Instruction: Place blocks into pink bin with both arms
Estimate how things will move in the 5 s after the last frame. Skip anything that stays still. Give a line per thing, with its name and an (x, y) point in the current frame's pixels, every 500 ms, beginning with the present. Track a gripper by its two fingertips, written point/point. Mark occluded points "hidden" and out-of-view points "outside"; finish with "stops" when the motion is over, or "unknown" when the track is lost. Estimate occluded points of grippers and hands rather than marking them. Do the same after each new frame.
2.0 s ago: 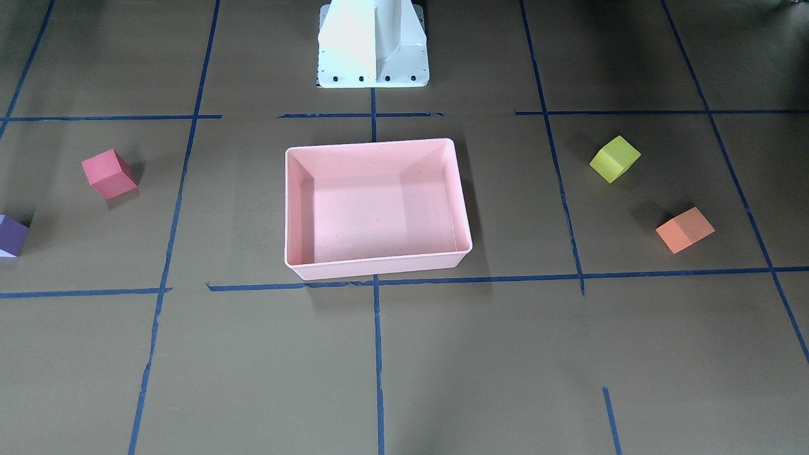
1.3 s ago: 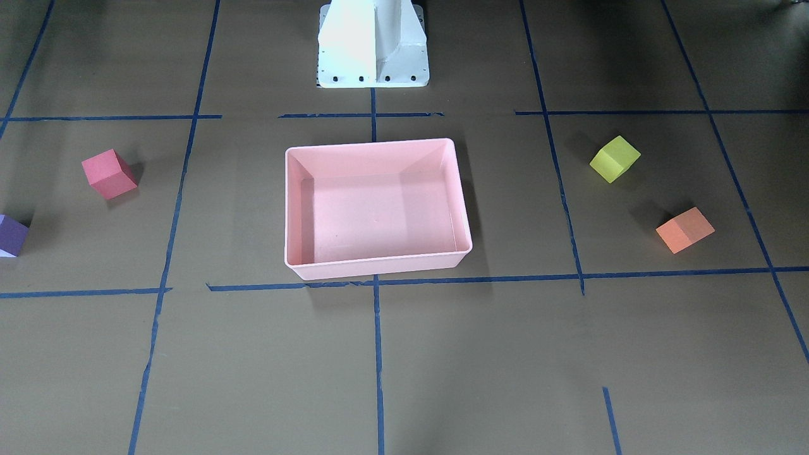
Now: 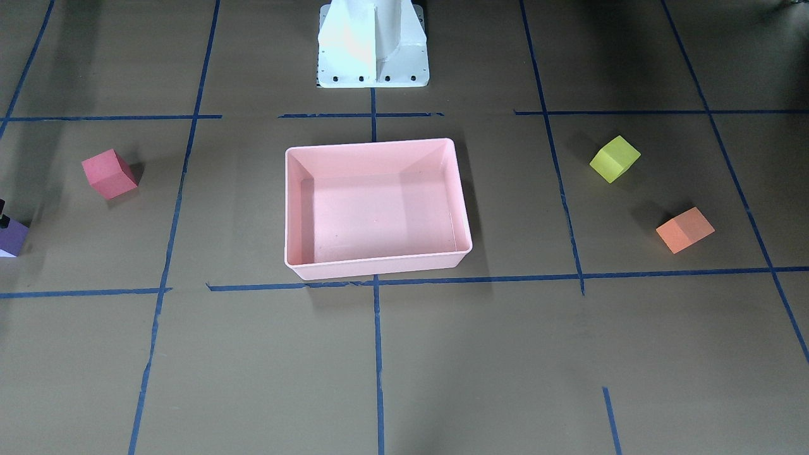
purple block: (6, 236) (6, 236) (15, 245) (94, 244) (209, 239) (318, 193) (355, 182) (356, 189) (357, 195) stops
robot's left gripper: outside outside outside outside outside outside outside (805, 179)/(758, 177) (737, 204)/(702, 215) (716, 220)/(682, 233) (705, 226)/(671, 239)
robot's right gripper: (5, 224)/outside (14, 225)/outside (24, 234)/outside (73, 246)/(40, 255) (225, 230)/(193, 236) (351, 184)/(319, 185) (383, 164)/(344, 165) (374, 172)/(325, 174) (331, 194)/(279, 198) (317, 197)/(266, 201) (312, 199)/(261, 203)

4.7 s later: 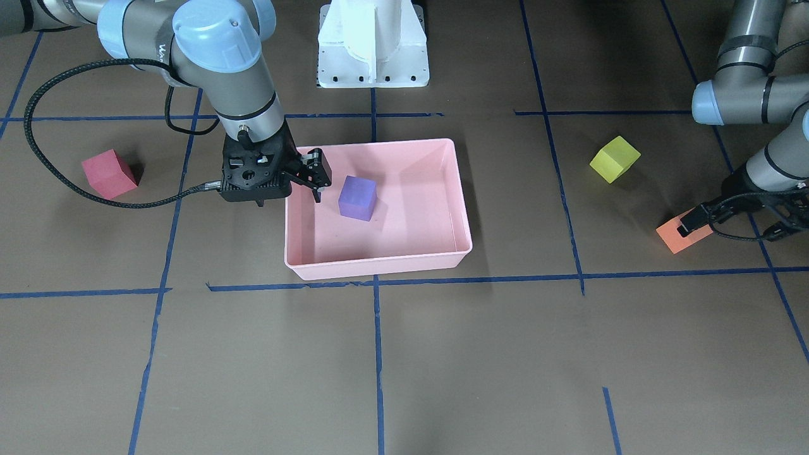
red block: (110, 174) (110, 174) (110, 174) (110, 174) (110, 174) (110, 174) (110, 174) (110, 174) (110, 174) (133, 175) (155, 176)
orange block: (685, 230) (685, 230) (681, 235) (674, 243) (578, 233) (483, 223) (446, 225) (437, 233) (429, 241) stops
robot's left gripper: (714, 223)/(680, 235) (699, 226)/(665, 238) (686, 226)/(658, 235) (674, 240)/(649, 245) (613, 253)/(584, 251) (491, 235)/(460, 229) (441, 216)/(395, 211) (433, 208)/(386, 203) (434, 208)/(387, 202) (435, 208)/(387, 202) (455, 205)/(409, 195)
robot's right gripper: (316, 198)/(264, 202) (310, 200)/(259, 203) (306, 201)/(255, 204) (301, 201)/(250, 204) (255, 194)/(202, 201) (186, 181)/(130, 192) (138, 173)/(86, 188) (127, 168)/(79, 184) (132, 164)/(86, 178) (136, 164)/(104, 175) (152, 163)/(122, 172)

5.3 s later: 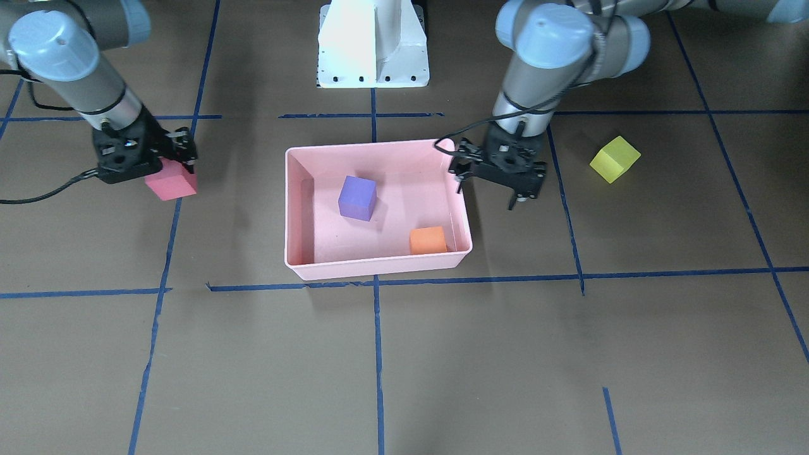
red block: (171, 177) (238, 202) (305, 227) (327, 232) (327, 227) (326, 222) stops
yellow block: (614, 159) (614, 159) (614, 159) (614, 159) (614, 159) (614, 159) (614, 159) (612, 160) (606, 162) (600, 164) (549, 166)
robot's left gripper: (508, 212)/(460, 197) (625, 214)/(578, 193) (669, 198)/(625, 176) (656, 178)/(618, 153) (635, 166)/(602, 139) (632, 166)/(600, 139) (630, 167)/(599, 141) (622, 175)/(592, 149) (610, 167)/(591, 149) (610, 176)/(589, 158) (570, 179)/(542, 162)
robot's right gripper: (194, 170)/(162, 177) (284, 168)/(250, 170) (351, 179)/(309, 176) (356, 182)/(307, 177) (351, 183)/(302, 179) (345, 182)/(297, 177) (339, 179)/(291, 175) (338, 179)/(290, 175) (338, 178)/(290, 174) (321, 173)/(272, 173) (269, 171)/(216, 178)

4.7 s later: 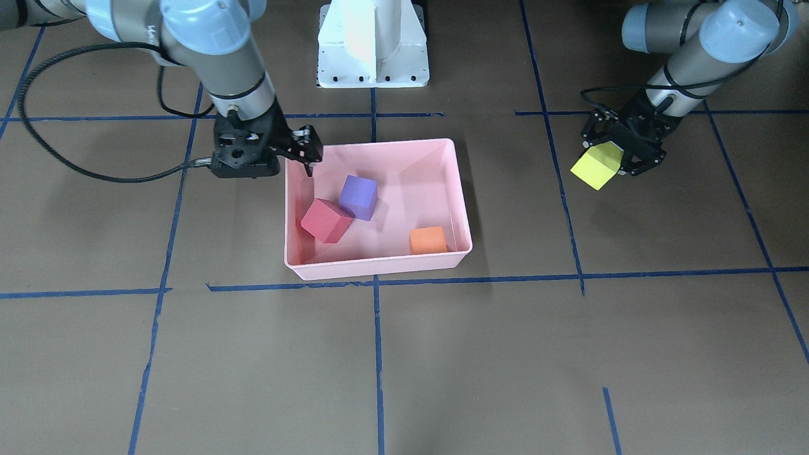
yellow block: (598, 164) (525, 166) (452, 169) (421, 178) (413, 190) (407, 198) stops
robot's left gripper: (603, 179)/(579, 161) (543, 174)/(513, 159) (452, 176)/(420, 167) (454, 175)/(404, 164) (514, 182)/(465, 166) (651, 204)/(599, 182) outside/(762, 162) outside outside outside outside
robot's right gripper: (306, 172)/(255, 174) (246, 172)/(192, 181) (161, 169)/(103, 183) (80, 157)/(20, 174) outside outside outside stops

